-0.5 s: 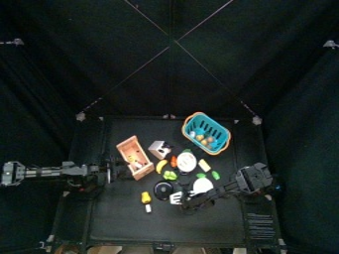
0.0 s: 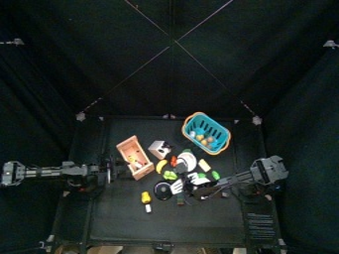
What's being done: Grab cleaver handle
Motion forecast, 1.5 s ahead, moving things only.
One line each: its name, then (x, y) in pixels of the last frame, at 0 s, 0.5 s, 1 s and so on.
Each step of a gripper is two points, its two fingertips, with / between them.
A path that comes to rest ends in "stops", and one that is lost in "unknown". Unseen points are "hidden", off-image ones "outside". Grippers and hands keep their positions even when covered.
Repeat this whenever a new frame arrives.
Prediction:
white slotted spatula: (183, 182) (172, 152) (171, 155) (171, 156)
left gripper: (132, 176)/(130, 163) (132, 164)/(131, 155) stops
right gripper: (186, 183)/(184, 180) (175, 153)/(174, 149) (174, 156)/(173, 152) (173, 157)/(172, 153)

